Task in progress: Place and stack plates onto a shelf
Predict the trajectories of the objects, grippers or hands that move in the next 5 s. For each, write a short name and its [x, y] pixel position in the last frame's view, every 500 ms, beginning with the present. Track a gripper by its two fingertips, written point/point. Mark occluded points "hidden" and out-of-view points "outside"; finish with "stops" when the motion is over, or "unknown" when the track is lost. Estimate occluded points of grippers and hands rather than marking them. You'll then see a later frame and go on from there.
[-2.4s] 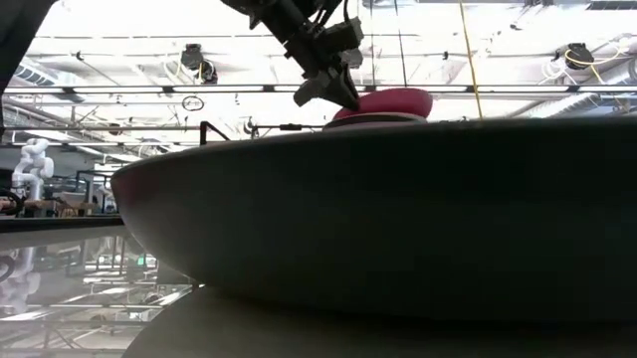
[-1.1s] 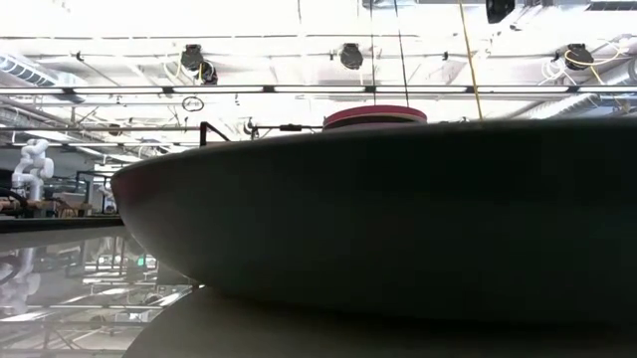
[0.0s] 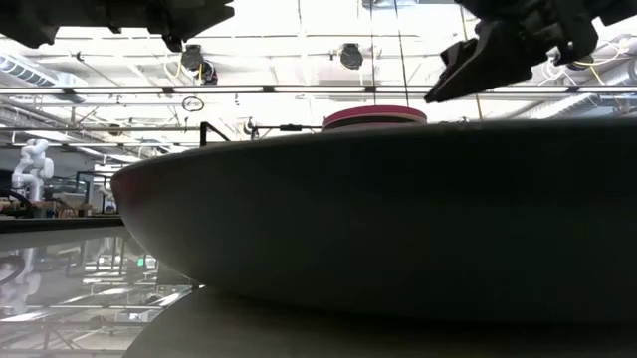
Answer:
dark green plate: [418, 219] [418, 219] [418, 219] [418, 219] [418, 219] [418, 219] [378, 175] [360, 172] stops
left gripper: [234, 14]/[233, 1] [225, 19]/[224, 5] [214, 10]/[210, 1] outside outside outside outside outside outside outside outside
right gripper: [427, 102]/[425, 96] [438, 164]/[433, 132] [413, 186]/[407, 153] [401, 201]/[394, 169] [399, 204]/[393, 178] [406, 212]/[402, 196] outside outside outside outside outside

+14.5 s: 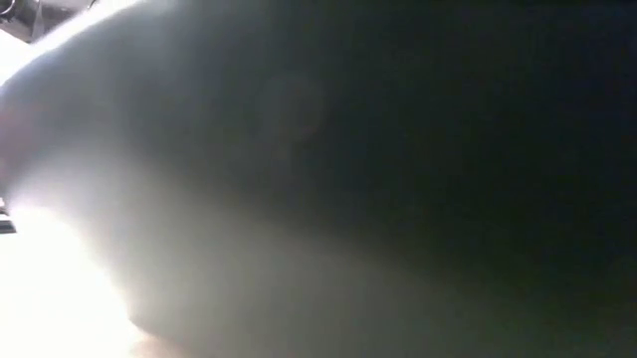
dark green plate: [358, 174] [358, 174] [358, 174] [358, 174] [358, 174] [358, 174] [358, 174] [358, 174] [358, 174] [358, 174] [340, 164]

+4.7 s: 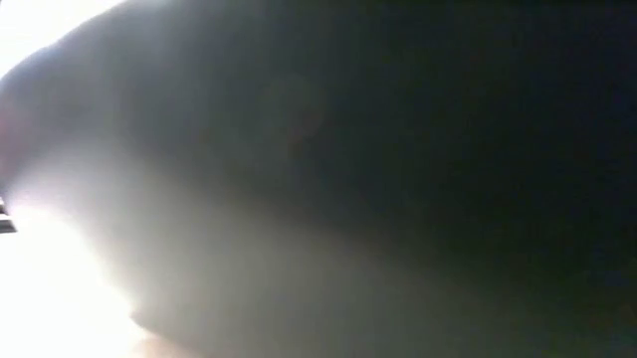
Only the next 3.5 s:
dark green plate: [358, 174] [328, 157] [302, 122] [290, 42] [275, 74] [275, 101] [274, 122] [274, 122]
left gripper: outside outside outside [217, 83]/[231, 62] [240, 83]/[246, 72] [244, 70]/[250, 61] [247, 60]/[254, 53] outside

